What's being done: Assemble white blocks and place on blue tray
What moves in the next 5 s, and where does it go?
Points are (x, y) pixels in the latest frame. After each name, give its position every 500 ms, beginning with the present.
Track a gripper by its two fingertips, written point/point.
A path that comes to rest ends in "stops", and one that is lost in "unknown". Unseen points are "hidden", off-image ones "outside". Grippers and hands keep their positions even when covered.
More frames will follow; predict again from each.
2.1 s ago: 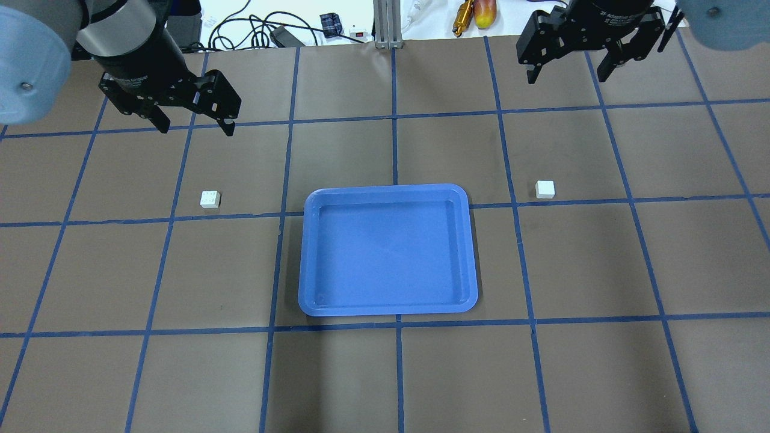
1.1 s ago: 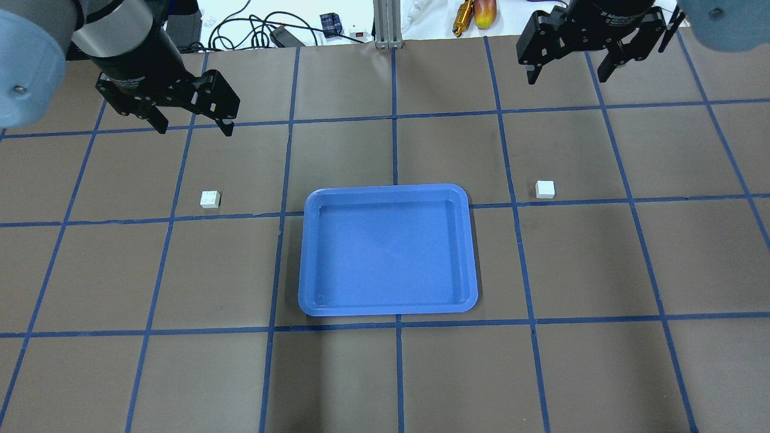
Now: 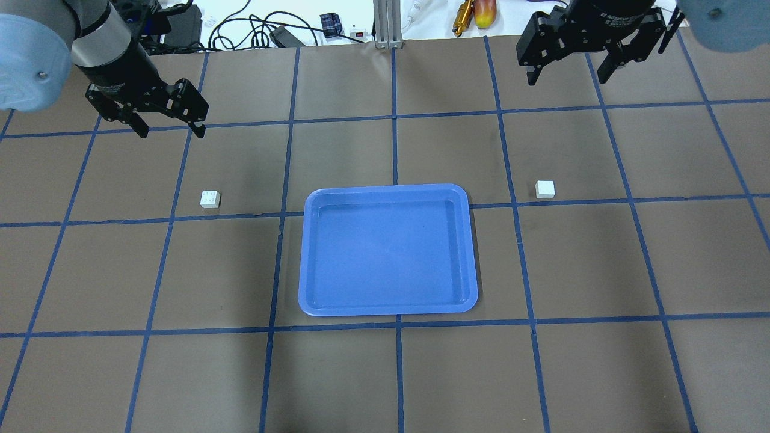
white block: (211, 200) (211, 200) (211, 200) (211, 200) (211, 200) (210, 200) (212, 196) (236, 187) (303, 186) (365, 215) (383, 235)
robot's left gripper: (150, 136)/(202, 135) (165, 158)/(210, 159) (182, 182)/(223, 183) (180, 197)/(219, 196) (186, 198)/(220, 198) (196, 203)/(223, 202) (203, 202)/(218, 201) (229, 187)/(244, 187) (300, 189)/(315, 187) (362, 220)/(379, 217) (377, 242)/(394, 239)
robot's right gripper: (532, 81)/(597, 79) (552, 102)/(613, 88) (591, 124)/(640, 96) (650, 145)/(677, 110) (622, 176)/(640, 145) (592, 181)/(602, 149) (564, 194)/(575, 161) (554, 199)/(561, 165) (547, 206)/(551, 172) (544, 208)/(547, 177) (543, 201)/(544, 187)

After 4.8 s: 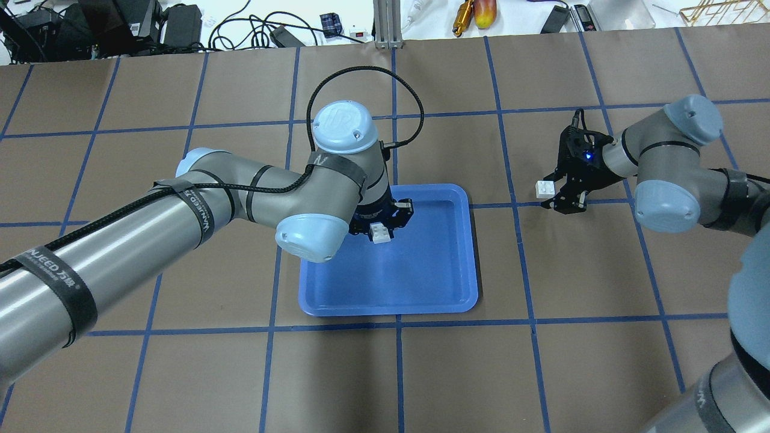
white block: (380, 232) (386, 237) (389, 241) stops
white block: (545, 189) (545, 190) (527, 183) (503, 181) (458, 202) (422, 220) (415, 232) (408, 241) stops
robot's left gripper: (373, 237)/(390, 234) (380, 244)/(396, 241) (380, 249)/(400, 246) (361, 237)/(404, 231) (332, 224)/(369, 217) (336, 233)/(343, 232) (353, 239)/(353, 239) (360, 239)/(361, 239) stops
robot's right gripper: (543, 205)/(546, 181) (543, 200)/(544, 186) (536, 189)/(538, 175) (500, 187)/(501, 172) (449, 209)/(450, 194) (420, 229)/(420, 213) (414, 243)/(414, 228) (408, 250)/(409, 235) (403, 251)/(403, 236) (402, 250)/(403, 235) (401, 257)/(406, 223)

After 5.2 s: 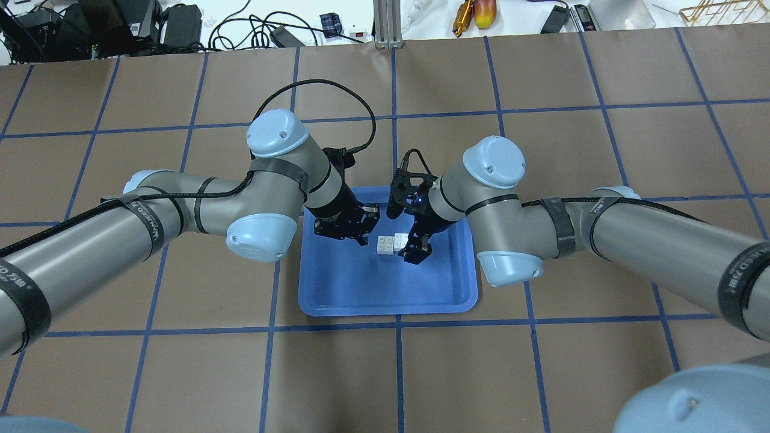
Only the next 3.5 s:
robot's left gripper: (365, 242)/(365, 242) (366, 243)/(366, 243) (372, 245)/(373, 245) (376, 246)/(376, 246) (376, 237)/(376, 237) (350, 210)/(351, 209) (277, 168)/(287, 168) (179, 119)/(226, 119)
robot's right gripper: (401, 252)/(408, 213) (413, 230)/(424, 191) (430, 179)/(451, 142) (459, 120)/(495, 88) (490, 84)/(538, 55) (531, 80)/(590, 61) (542, 102)/(607, 90) (538, 101)/(604, 91)

